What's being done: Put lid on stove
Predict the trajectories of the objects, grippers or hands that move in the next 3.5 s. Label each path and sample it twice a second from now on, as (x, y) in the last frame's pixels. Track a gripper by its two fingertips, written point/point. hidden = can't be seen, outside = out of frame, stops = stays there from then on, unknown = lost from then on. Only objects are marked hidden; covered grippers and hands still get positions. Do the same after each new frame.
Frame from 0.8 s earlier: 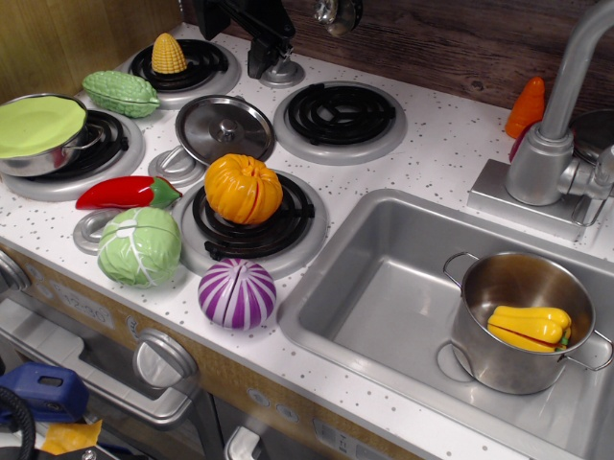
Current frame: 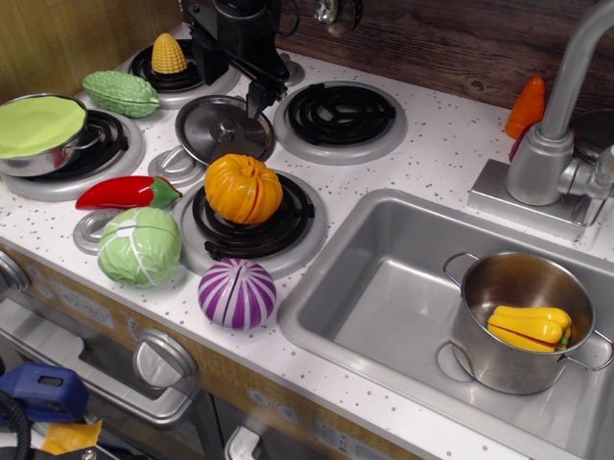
round metal lid: (225, 131) (225, 131) (225, 131) (225, 132) (218, 123) (219, 109) (260, 87) (302, 64)
black robot gripper: (209, 83)/(253, 117) (204, 107)/(248, 140) (205, 119)/(247, 150) (213, 130)/(238, 146) (211, 120)/(226, 130) (214, 104)/(226, 112) (256, 80)/(269, 89) (299, 57)/(311, 65)

